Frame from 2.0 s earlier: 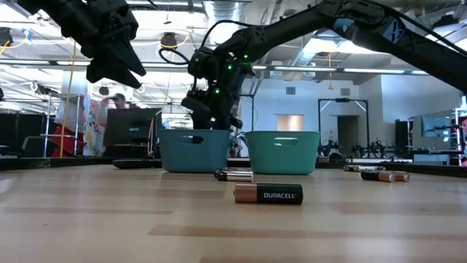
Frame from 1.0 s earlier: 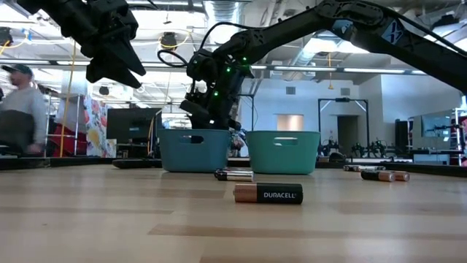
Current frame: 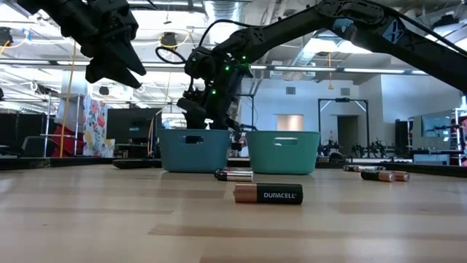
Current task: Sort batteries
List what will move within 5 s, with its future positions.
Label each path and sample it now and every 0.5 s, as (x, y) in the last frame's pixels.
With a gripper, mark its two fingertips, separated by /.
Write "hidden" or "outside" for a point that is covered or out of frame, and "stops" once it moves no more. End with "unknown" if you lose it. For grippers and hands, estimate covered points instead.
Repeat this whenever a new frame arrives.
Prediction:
robot's right gripper: (187, 147)/(205, 151) (203, 134)/(218, 138) (244, 77)/(256, 84) (306, 101)/(321, 106) (337, 148)/(359, 149) (339, 169)/(361, 168) (342, 171)/(364, 169) (343, 171)/(364, 170) (340, 171)/(361, 171) (345, 171)/(363, 170) (346, 167)/(363, 166)

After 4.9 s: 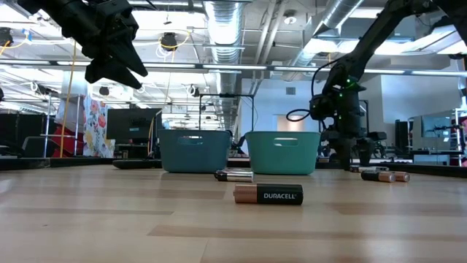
black and silver battery: (356, 168) (339, 137) (328, 119) hidden hidden hidden hidden hidden hidden hidden hidden
robot's right gripper: (347, 170)/(364, 169) (341, 147)/(357, 148) (296, 104)/(308, 110) (271, 127)/(280, 130) (277, 162)/(285, 162) (273, 164)/(283, 164) (270, 164)/(280, 164) (269, 164)/(282, 164) (264, 143)/(278, 146) (283, 93)/(299, 99) (329, 117)/(348, 119)

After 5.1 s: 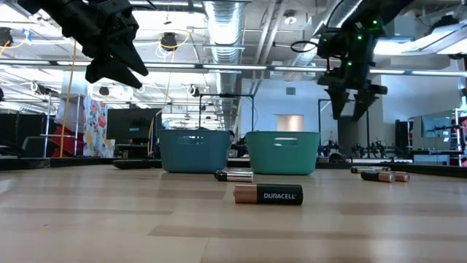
black and copper battery: (360, 169) (360, 169) (360, 169) (360, 169) (360, 169) (360, 169) (360, 169) (360, 169) (360, 169) (341, 158) (293, 129)
robot's left gripper: (142, 86)/(148, 75) (142, 86)/(148, 75) (142, 86)/(148, 75) (142, 86)/(148, 75) (142, 86)/(148, 75) (143, 98)/(149, 89) stops
robot's right gripper: (334, 119)/(354, 121) (334, 120)/(355, 122) (325, 119)/(346, 122) (335, 154)/(356, 152) (340, 159)/(361, 158) (345, 174)/(366, 172) (353, 174)/(375, 172) (355, 174)/(375, 172) (356, 174)/(372, 172) (350, 158)/(366, 157) (315, 102)/(327, 108)

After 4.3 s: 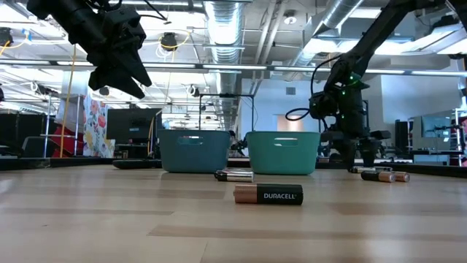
black and copper battery: (360, 169) (312, 141) (264, 112) (220, 100) hidden hidden hidden hidden hidden hidden hidden
robot's left gripper: (145, 97)/(151, 86) (145, 97)/(151, 86) (144, 85)/(149, 73) (141, 77)/(146, 63) (136, 82)/(140, 70) stops
robot's right gripper: (354, 172)/(370, 170) (339, 127)/(354, 129) (269, 76)/(279, 87) (210, 96)/(220, 102) (209, 155)/(218, 155) (208, 157)/(219, 157) (208, 140)/(219, 142) (234, 81)/(245, 88) (296, 95)/(311, 101) (360, 141)/(383, 141) (369, 163)/(392, 163)

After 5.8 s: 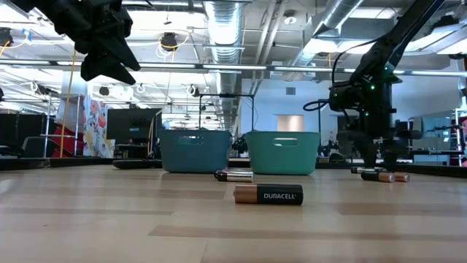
black and silver battery: (380, 170) (381, 170) (362, 140) (310, 112) hidden hidden hidden hidden hidden hidden hidden
robot's right gripper: (373, 178)/(390, 176) (378, 178)/(382, 177) (363, 146)/(367, 147) (296, 97)/(300, 99) (278, 140)/(281, 141) (281, 162)/(285, 162) (275, 161)/(283, 162) (285, 103)/(291, 106) (343, 119)/(351, 121) (360, 158)/(367, 158) (366, 177)/(372, 176)

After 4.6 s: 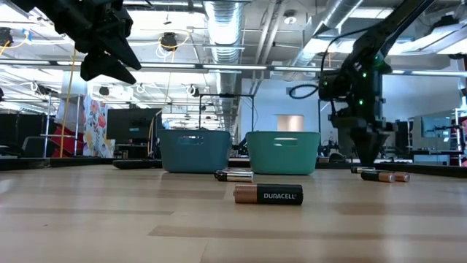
black and silver battery: (363, 169) (360, 158) (356, 147) (328, 105) hidden hidden hidden hidden hidden hidden hidden
robot's left gripper: (136, 82)/(141, 69) (136, 82)/(141, 69) (136, 82)/(141, 70) (137, 82)/(142, 71) (138, 82)/(142, 71) (138, 82)/(141, 72) (138, 82)/(140, 73) (143, 79)/(143, 71) (147, 75)/(150, 68) (190, 70)/(199, 63) (243, 102)/(259, 95)
robot's right gripper: (364, 165)/(371, 164) (368, 180)/(372, 179) (359, 148)/(360, 148) (303, 99)/(303, 99) (287, 154)/(289, 153) (273, 160)/(279, 160) (269, 137)/(279, 140) (290, 99)/(299, 102) (355, 118)/(367, 121) (399, 145)/(407, 146) (403, 137)/(405, 142)

